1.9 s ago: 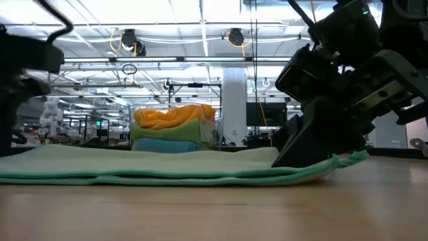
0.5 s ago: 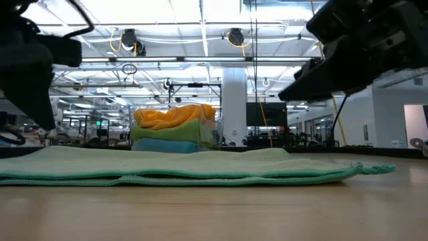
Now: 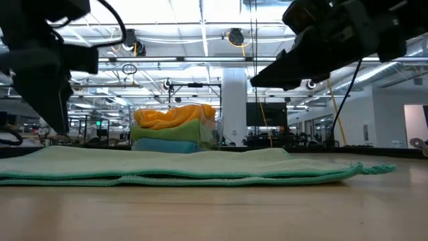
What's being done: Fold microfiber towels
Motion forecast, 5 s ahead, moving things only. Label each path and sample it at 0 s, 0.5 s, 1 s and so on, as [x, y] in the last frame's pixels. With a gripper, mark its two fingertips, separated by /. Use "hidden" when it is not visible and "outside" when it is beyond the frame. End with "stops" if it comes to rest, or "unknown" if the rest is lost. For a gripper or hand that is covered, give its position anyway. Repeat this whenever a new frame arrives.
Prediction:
light green microfiber towel: [159, 166] [159, 167] [154, 163] [137, 154] [131, 149] [128, 145] [129, 144] stops
robot's left gripper: [66, 132]/[61, 130] [58, 160]/[52, 160] [58, 131]/[57, 131] [83, 90]/[82, 89] [95, 75]/[95, 75] [110, 61]/[109, 61] [111, 67]/[107, 53] [52, 104]/[35, 64] outside outside outside
robot's right gripper: [258, 78]/[252, 83] [250, 77]/[245, 82] [176, 78]/[178, 85] [121, 64]/[126, 74] [110, 70]/[114, 81] [109, 58]/[109, 68] [114, 63]/[113, 63] stops

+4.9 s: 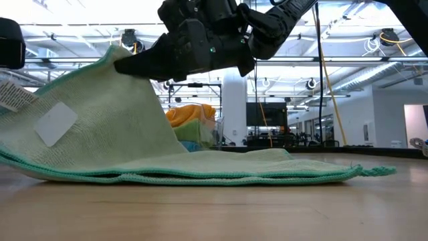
light green microfiber towel: [132, 145] [132, 144] [134, 145] [139, 148] [145, 150] [150, 153] [151, 154] [127, 137] [114, 132] [114, 142] [114, 142]
robot's left gripper: outside outside [4, 137]/[4, 137] [2, 139]/[2, 139] [9, 153]/[9, 153] [12, 152]/[12, 152] [11, 154]/[11, 154] [18, 111]/[18, 111] [41, 56]/[41, 56] [53, 96]/[53, 96] [55, 95]/[55, 95]
robot's right gripper: [115, 65]/[115, 65] [116, 62]/[115, 62] [116, 48]/[114, 50] [133, 49]/[129, 59] [128, 71]/[125, 84] [118, 78]/[118, 86] [106, 89]/[107, 92] [132, 55]/[132, 55] [173, 86]/[173, 86] [184, 119]/[180, 116] [180, 127]/[176, 115]

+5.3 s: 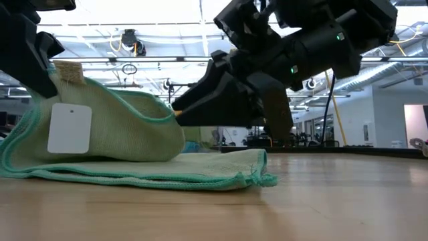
light green microfiber towel: [114, 143] [114, 143] [114, 143] [114, 143] [145, 111] [158, 90] [159, 93] [157, 109] [157, 125] [158, 133] [161, 129]
robot's left gripper: [55, 95]/[54, 95] [55, 96]/[54, 95] [56, 96]/[56, 95] [56, 96]/[55, 96] [72, 61]/[71, 61] outside outside [114, 42]/[113, 42] [110, 71]/[109, 71] [105, 93]/[105, 93] [103, 89]/[103, 89]
robot's right gripper: [176, 119]/[175, 107] [176, 124]/[176, 109] [168, 134]/[169, 115] [164, 114]/[164, 113] [180, 44]/[180, 44] outside outside [219, 30]/[219, 30] [222, 54]/[222, 54] [213, 82]/[213, 83] [222, 85]/[222, 85]

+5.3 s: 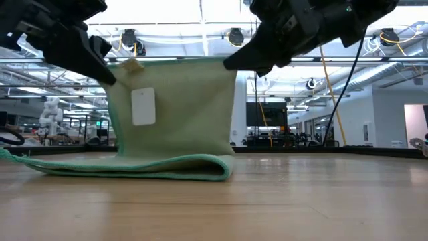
light green microfiber towel: [163, 127] [162, 128] [155, 135] [152, 136] [148, 143] [139, 156] [129, 158] [127, 160] [127, 164] [146, 165] [146, 165]
robot's left gripper: [108, 88]/[107, 88] [106, 90]/[105, 90] [97, 100]/[96, 100] [85, 118]/[84, 118] [76, 127]/[75, 127] [71, 131]/[67, 131] [50, 117]/[41, 113] [85, 74]/[53, 53] [118, 114]/[114, 114] [125, 131]/[122, 132] [119, 150]/[116, 147]
robot's right gripper: [226, 71]/[226, 71] [228, 70]/[228, 70] [223, 88]/[223, 88] [232, 88]/[232, 88] [225, 112]/[225, 113] [237, 106]/[231, 117] [225, 107]/[219, 120] [192, 93]/[191, 102] [191, 172]/[191, 173] [227, 105]/[221, 113] [234, 111]/[237, 124]

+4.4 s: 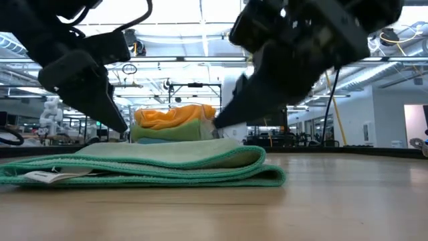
light green microfiber towel: [146, 165] [146, 165] [146, 166] [154, 161] [153, 161] [166, 153] [176, 137] [181, 136] [173, 138] [166, 146] [163, 150]
robot's left gripper: [125, 130]/[122, 131] [121, 145]/[119, 143] [117, 152]/[115, 151] [126, 132]/[122, 126] [135, 124]/[127, 109] [130, 143]/[126, 141] [143, 98]/[143, 98] [135, 115]/[135, 115] [110, 134]/[109, 134] [104, 137]/[101, 136] [124, 85]/[102, 64]
robot's right gripper: [221, 124]/[216, 129] [239, 108]/[241, 119] [224, 139]/[228, 152] [226, 158]/[226, 159] [224, 145]/[224, 145] [219, 133]/[219, 133] [220, 106]/[220, 106] [232, 100]/[232, 100] [236, 98]/[235, 98] [248, 120]/[241, 122] [269, 147]/[255, 146]

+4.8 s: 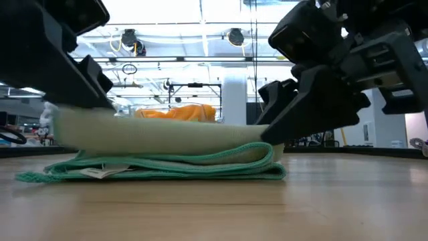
light green microfiber towel: [164, 149] [162, 153] [160, 157] [156, 160] [138, 163] [155, 153] [174, 129] [185, 80] [192, 54] [192, 67] [192, 82]
robot's left gripper: [110, 115]/[93, 104] [143, 119]/[133, 109] [135, 122]/[124, 115] [147, 145]/[142, 138] [133, 170]/[122, 161] [134, 141]/[133, 141] [151, 101]/[150, 101] [166, 51]/[165, 51] [177, 32]/[177, 31] [177, 43]/[177, 43] [181, 59]/[181, 59]
robot's right gripper: [262, 140]/[250, 140] [269, 126]/[251, 131] [225, 116]/[218, 123] [232, 158]/[226, 160] [228, 134]/[219, 139] [218, 76]/[216, 90] [208, 56]/[203, 88] [215, 40]/[213, 56] [236, 55]/[240, 58] [245, 72]/[251, 69] [248, 74]/[255, 70]

